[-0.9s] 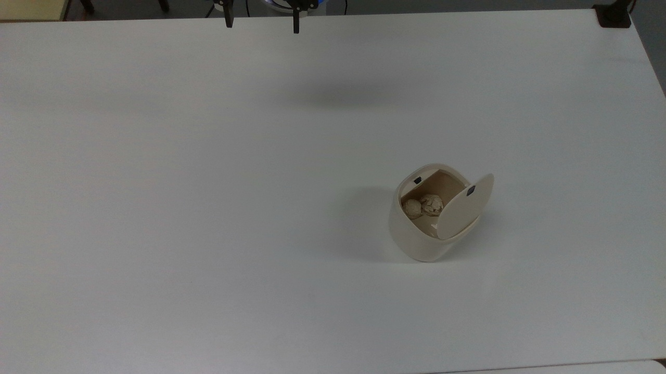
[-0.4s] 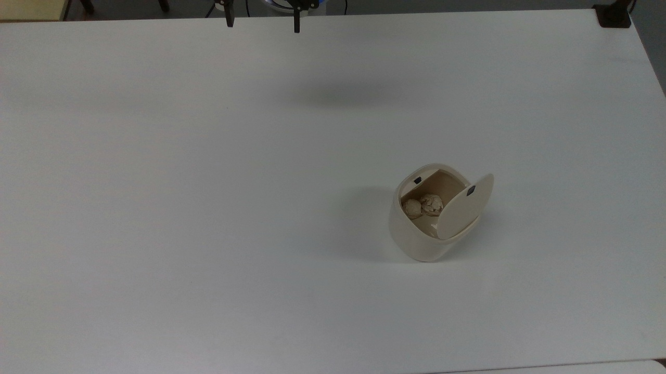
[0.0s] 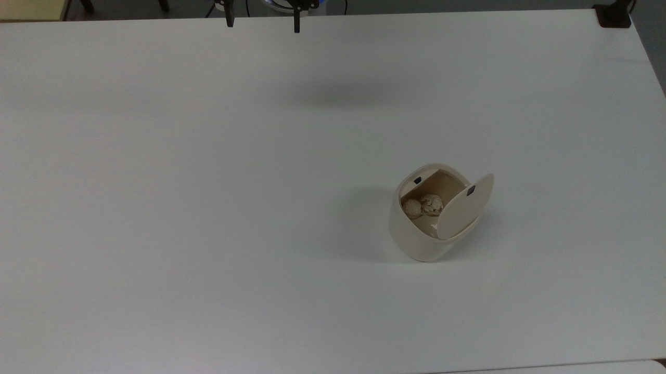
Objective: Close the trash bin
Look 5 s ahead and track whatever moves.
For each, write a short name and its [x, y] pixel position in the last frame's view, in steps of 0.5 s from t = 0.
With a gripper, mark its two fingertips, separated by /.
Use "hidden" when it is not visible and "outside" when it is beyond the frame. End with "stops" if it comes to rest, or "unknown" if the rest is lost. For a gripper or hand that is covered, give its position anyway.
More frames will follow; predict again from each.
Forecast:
gripper: [234, 24]/[295, 30] [235, 24]/[295, 29] [251, 24]/[309, 34] [271, 35]/[326, 51] [324, 76]/[367, 89] [379, 125]/[381, 125] [410, 169]/[411, 169] [465, 178]/[466, 178] [478, 193]/[479, 193] [480, 202]/[481, 202] [475, 202]/[476, 202]

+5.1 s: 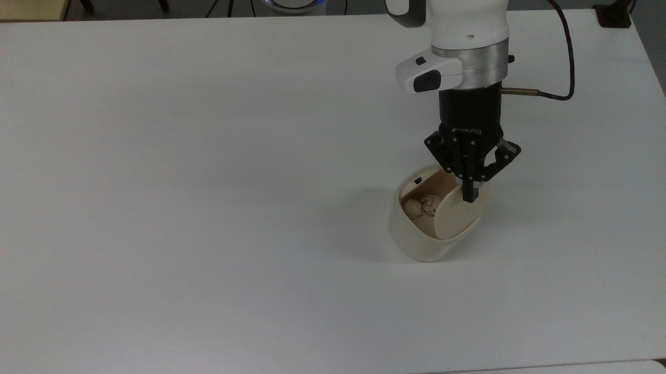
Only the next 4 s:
gripper: [471, 200]/[472, 200] [443, 192]/[443, 192] [414, 193]/[414, 193] [418, 189]/[418, 189] [421, 188]/[421, 188] [419, 186]/[419, 186] [385, 133]/[398, 138] [307, 34]/[362, 51] [245, 1]/[303, 10]

